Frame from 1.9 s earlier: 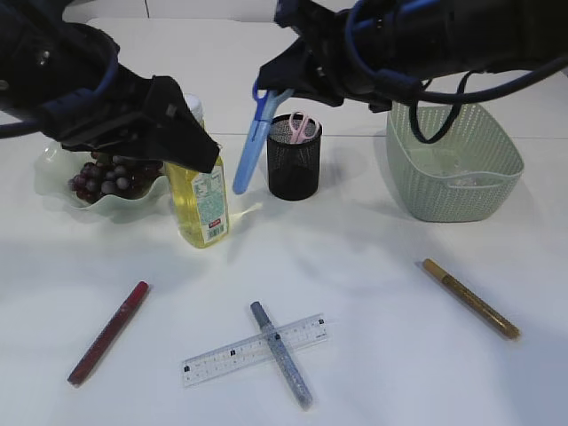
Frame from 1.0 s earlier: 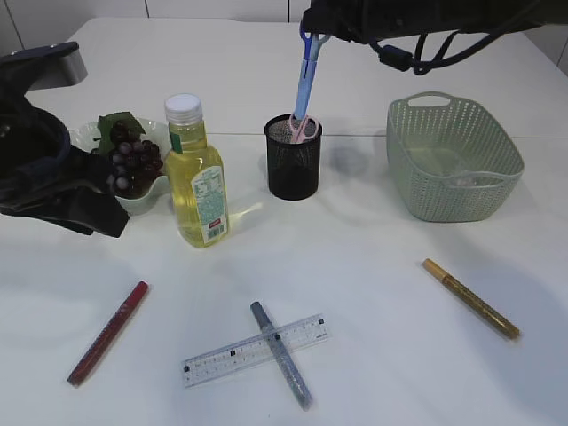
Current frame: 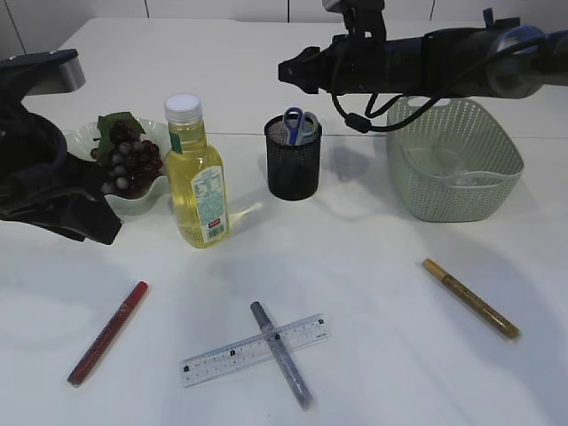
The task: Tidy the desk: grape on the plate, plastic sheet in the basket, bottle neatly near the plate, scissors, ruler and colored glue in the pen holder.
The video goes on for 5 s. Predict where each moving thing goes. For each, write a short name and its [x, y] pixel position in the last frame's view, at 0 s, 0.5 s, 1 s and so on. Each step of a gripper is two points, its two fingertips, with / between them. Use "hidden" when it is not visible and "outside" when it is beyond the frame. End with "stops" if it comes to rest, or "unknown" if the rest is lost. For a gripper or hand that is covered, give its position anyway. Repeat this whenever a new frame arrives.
robot's left gripper: [93, 232]/[116, 235] [92, 235]/[114, 237] [89, 242]/[111, 244] [89, 242]/[111, 245] [75, 226]/[98, 227] [31, 214]/[53, 216] [41, 215]/[63, 215] [48, 212]/[70, 211] [50, 209]/[71, 209] stops
robot's right gripper: [282, 72]/[299, 71] [287, 43]/[312, 49] [357, 35]/[392, 39] [397, 151]/[437, 149] [338, 210]/[376, 194] [252, 233]/[278, 202] [247, 306]/[253, 264] [255, 353]/[254, 311] [249, 359]/[247, 319] [246, 372]/[243, 332] [249, 376]/[246, 336]

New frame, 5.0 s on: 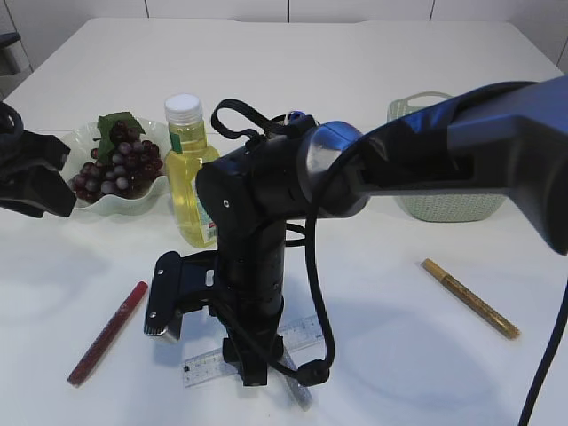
clear plastic ruler: [255, 350] [255, 350] [255, 351] [255, 294] [268, 178] [282, 63] [267, 72] [265, 78] [269, 100] [277, 129] [279, 135]
robot's right gripper: [249, 376]/[246, 336] [250, 371]/[248, 343] [250, 370]/[248, 344] [235, 323]/[238, 298] [249, 208]/[257, 193] [266, 57]/[278, 47] [258, 67]/[270, 58] [256, 72]/[267, 63] [259, 93]/[271, 84] [256, 84]/[276, 74] [303, 47]/[332, 48]

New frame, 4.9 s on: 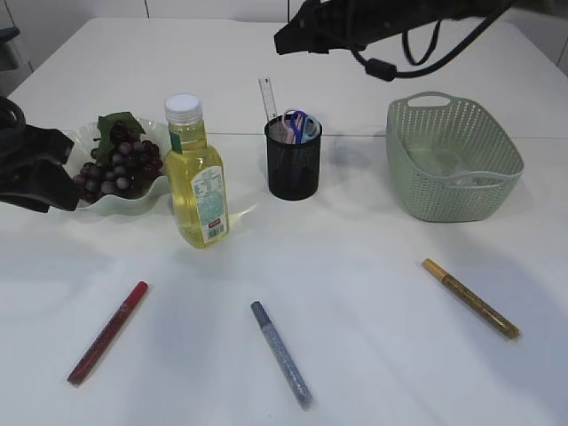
robot's left gripper: [56, 203]/[77, 201] [56, 202]/[78, 200] [41, 203]/[63, 204] [35, 297]/[79, 301] [50, 306]/[93, 313] [67, 305]/[110, 315] [71, 336]/[110, 345] [77, 343]/[116, 351] [81, 338]/[119, 346] stops
robot's right gripper: [282, 46]/[309, 44] [374, 45]/[413, 46] [367, 149]/[410, 139] [373, 258]/[415, 241] [369, 253]/[411, 236] stops

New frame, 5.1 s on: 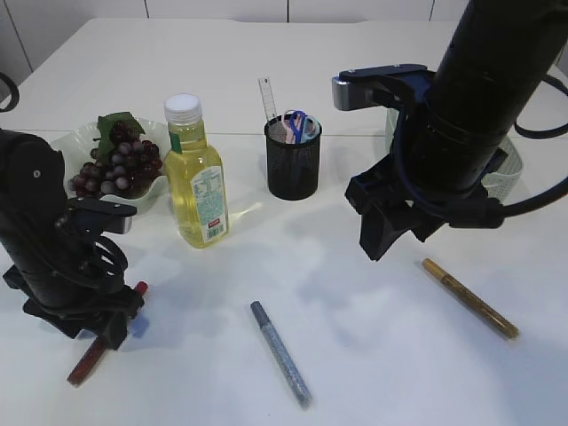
red glitter glue pen: [108, 334] [108, 334] [108, 334] [108, 334] [104, 332] [102, 325] [100, 298] [97, 251] [137, 201] [183, 163] [202, 143]
robot's left gripper: [82, 334]/[117, 343] [87, 335]/[111, 341] [89, 338]/[109, 344] [86, 342]/[111, 350] [93, 344]/[104, 348] [96, 345]/[100, 346] [95, 328]/[99, 329] [92, 267]/[97, 268] [135, 221]/[139, 222] [186, 184]/[189, 183] [209, 151]/[212, 150]
robot's right gripper: [368, 251]/[410, 234] [369, 251]/[410, 234] [369, 251]/[410, 234] [369, 251]/[410, 234] [369, 251]/[410, 234] [368, 251]/[409, 234] [368, 250]/[408, 233] [350, 251]/[389, 235] [293, 238]/[331, 228] [226, 142]/[268, 145] [193, 66]/[237, 82]

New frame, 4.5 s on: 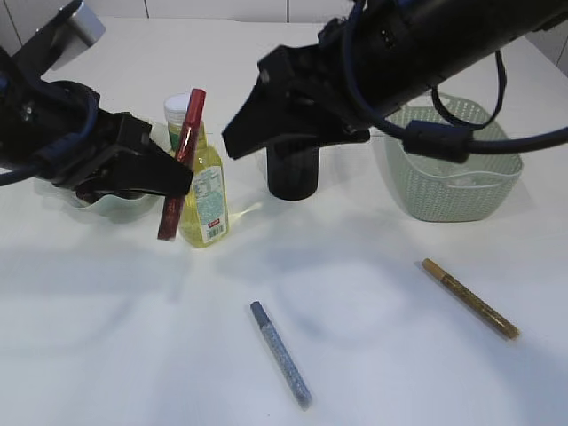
red glitter glue pen: [182, 164] [201, 144] [220, 124] [235, 107] [231, 103] [228, 99] [227, 98] [228, 98] [240, 80] [313, 10] [316, 53]
robot's left gripper: [185, 185]/[188, 184] [209, 151]/[212, 150] [227, 143]/[230, 141] [241, 126]/[243, 123] [237, 122]/[240, 119] [230, 126]/[245, 112] [227, 130]/[250, 107] [227, 130]/[250, 107] [219, 150]/[243, 137] [206, 173]/[232, 168] [208, 182]/[233, 178]
robot's right gripper: [230, 145]/[271, 148] [193, 68]/[237, 84] [194, 41]/[239, 62] [198, 40]/[237, 58] [207, 49]/[222, 57] [207, 51]/[223, 58] [208, 51]/[223, 58] [210, 53]/[222, 59] [225, 33]/[237, 38] outside [301, 24]/[310, 24]

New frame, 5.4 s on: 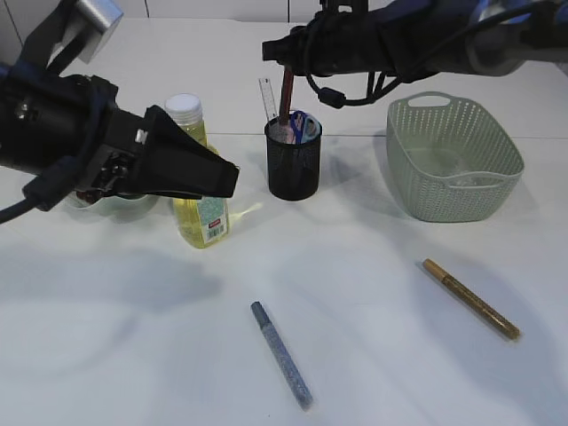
red glitter glue pen: [288, 88] [286, 126] [285, 149] stops
gold glitter glue pen: [471, 299] [471, 299] [471, 299] [471, 299] [471, 299] [471, 299] [471, 299] [471, 299] [468, 302] [434, 275] [344, 171]
robot's left gripper: [209, 187]/[233, 182] [209, 187]/[233, 183] [209, 187]/[233, 183] [197, 201]/[222, 202] [56, 240]/[89, 240] outside/[17, 271] outside/[18, 269] outside/[25, 262] stops
robot's right gripper: [281, 57]/[289, 57] [266, 80]/[284, 77] [262, 41]/[284, 41] [373, 81]/[400, 76] [438, 202]/[464, 191] [447, 249]/[469, 235] [438, 270]/[458, 259] [432, 282]/[452, 271] [436, 288]/[449, 281] [427, 279]/[434, 276] [313, 146]/[320, 146]

